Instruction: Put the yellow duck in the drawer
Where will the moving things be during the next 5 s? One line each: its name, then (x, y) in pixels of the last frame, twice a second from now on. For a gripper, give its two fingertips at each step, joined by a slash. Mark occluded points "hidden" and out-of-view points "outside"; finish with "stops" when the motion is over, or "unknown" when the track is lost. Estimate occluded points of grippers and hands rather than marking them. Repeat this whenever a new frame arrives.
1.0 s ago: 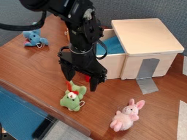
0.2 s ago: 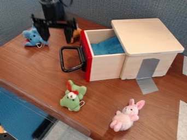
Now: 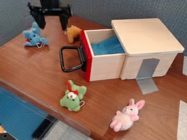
yellow plush duck: (74, 34) (74, 34) (74, 34) (74, 33) (74, 33) (75, 33) (76, 34) (97, 29) (114, 35) (110, 45) (105, 48)
black robot gripper: (42, 29)/(64, 30) (56, 25)/(76, 26) (66, 28)/(85, 29) (66, 33)/(84, 34) (66, 37)/(83, 38) (69, 38)/(81, 39) (70, 39)/(81, 39) (90, 34)/(104, 35) (106, 41)/(121, 43) (103, 52)/(118, 54) (94, 54)/(116, 55)

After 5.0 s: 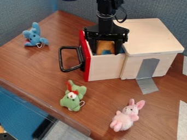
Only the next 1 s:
black robot gripper: (94, 54)/(116, 55) (92, 44)/(116, 46) (91, 33)/(116, 37)

